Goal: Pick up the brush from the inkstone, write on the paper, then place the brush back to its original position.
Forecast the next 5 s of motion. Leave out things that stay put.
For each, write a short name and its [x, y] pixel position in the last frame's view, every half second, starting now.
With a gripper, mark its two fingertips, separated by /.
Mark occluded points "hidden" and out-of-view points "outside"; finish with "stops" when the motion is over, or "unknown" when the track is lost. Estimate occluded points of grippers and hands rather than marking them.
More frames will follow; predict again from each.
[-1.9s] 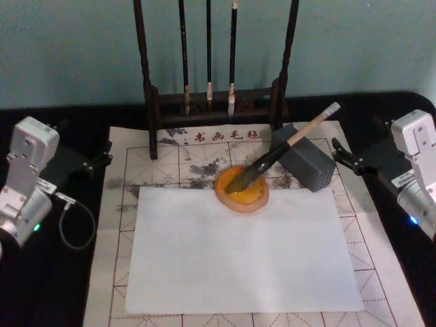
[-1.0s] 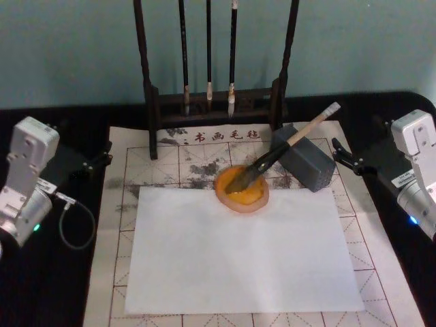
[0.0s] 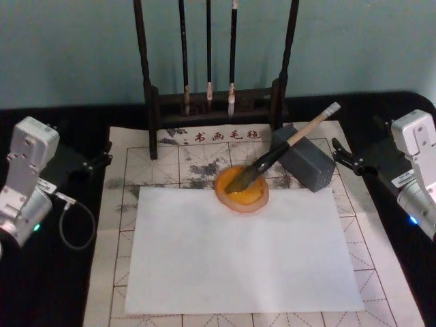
robot's right gripper: [336, 139]/[374, 117] [334, 140]/[373, 118] [324, 141]/[361, 124] [323, 133]/[354, 132] [322, 119]/[346, 133] [313, 108]/[334, 127] [309, 104]/[329, 125] [308, 98]/[326, 121] [307, 102]/[325, 125] stops

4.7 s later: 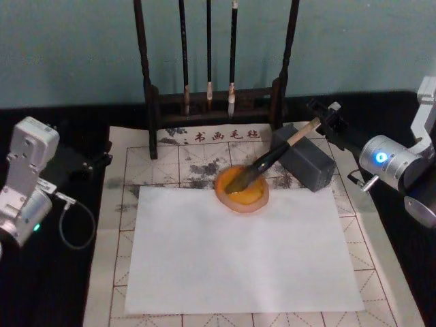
large wooden-handled calligraphy brush: [280, 150] [280, 149] [279, 149] [280, 145] [281, 136] [283, 128] [283, 120] [283, 114] [283, 108] [281, 109] [277, 112]
robot's right gripper: [306, 101]/[323, 125] [306, 101]/[322, 124] [309, 106]/[319, 120] [313, 111]/[317, 116] [313, 108]/[317, 113] [313, 91]/[316, 96] [317, 75]/[321, 79] [312, 65]/[317, 67] [305, 62]/[310, 62] [299, 65]/[304, 65] [292, 70]/[298, 69]

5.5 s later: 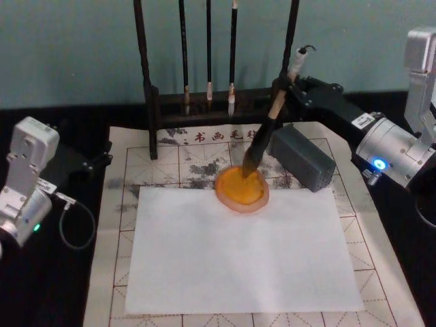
large wooden-handled calligraphy brush: [273, 115] [269, 118] [269, 123] [270, 130] [274, 136] [278, 140] [283, 140] [284, 138] [259, 133] [229, 137] [216, 152]
robot's right gripper: [283, 75]/[289, 73] [276, 80]/[283, 76] [273, 85]/[279, 81] [275, 93]/[281, 89] [280, 99]/[286, 95] [284, 103]/[290, 99] [289, 104]/[295, 100] [293, 100]/[299, 95] [266, 94]/[272, 89] [230, 99]/[236, 93] [217, 118]/[222, 112]

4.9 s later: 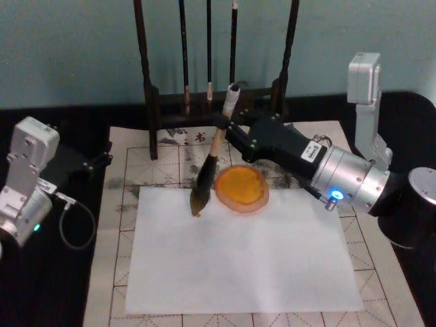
large wooden-handled calligraphy brush: [215, 151] [220, 156] [225, 162] [231, 165] [239, 160] [243, 144] [268, 101] [286, 103] [290, 119] [289, 129] [287, 137]
robot's right gripper: [218, 114]/[224, 109] [217, 125]/[222, 120] [225, 128]/[230, 122] [236, 128]/[241, 122] [244, 125]/[249, 120] [250, 107]/[256, 102] [287, 53]/[292, 51] [311, 60]/[316, 63] [319, 79]/[324, 83] [318, 91]/[322, 95] [318, 100]/[322, 104]

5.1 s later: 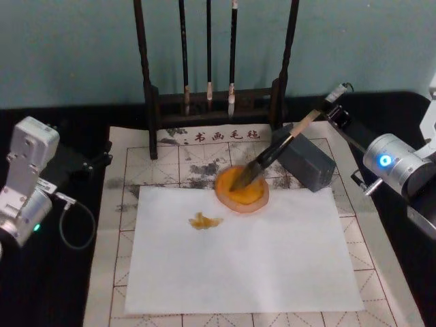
large wooden-handled calligraphy brush: [287, 139] [285, 142] [284, 144] [284, 147] [284, 149] [285, 151] [285, 152] stops
robot's right gripper: [319, 100]/[323, 105] [318, 104]/[321, 108] [317, 106]/[321, 111] [317, 110]/[320, 115] [318, 114]/[321, 119] [319, 115]/[323, 120] [318, 113]/[323, 120] [313, 107]/[326, 125] [311, 103]/[329, 129] [320, 111]/[338, 137] [329, 120]/[352, 140]

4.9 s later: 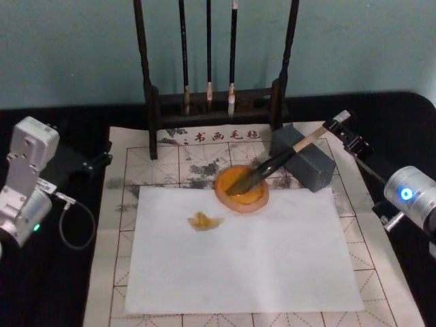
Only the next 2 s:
robot's right gripper: [330, 121]/[350, 144] [318, 131]/[351, 134] [310, 156]/[347, 144] stops

